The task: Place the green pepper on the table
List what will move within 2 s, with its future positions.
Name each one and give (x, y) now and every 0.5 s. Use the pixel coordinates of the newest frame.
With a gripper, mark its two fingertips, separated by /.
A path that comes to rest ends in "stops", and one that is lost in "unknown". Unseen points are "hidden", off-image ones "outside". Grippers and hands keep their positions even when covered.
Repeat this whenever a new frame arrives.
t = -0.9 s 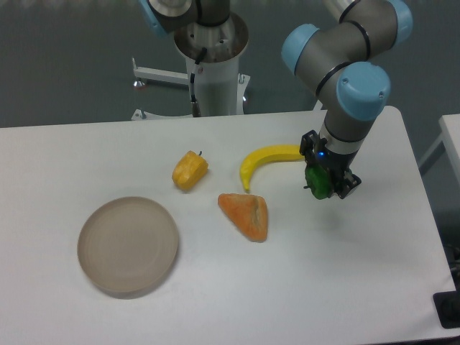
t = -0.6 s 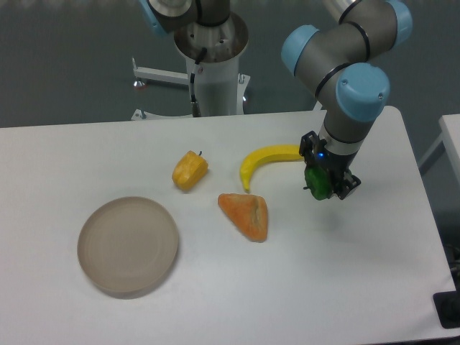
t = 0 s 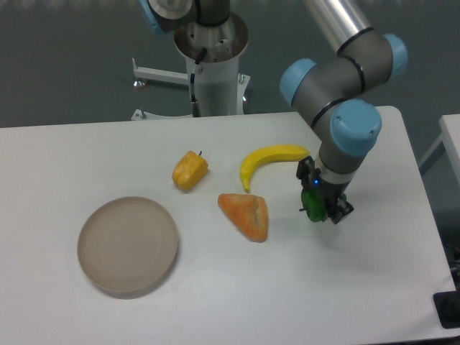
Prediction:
green bell pepper: (321, 206) (310, 234) stops
gripper: (320, 208)/(314, 200) (306, 242)/(298, 230) (317, 250)/(295, 218) (316, 219)/(289, 188) (314, 198)/(288, 167)

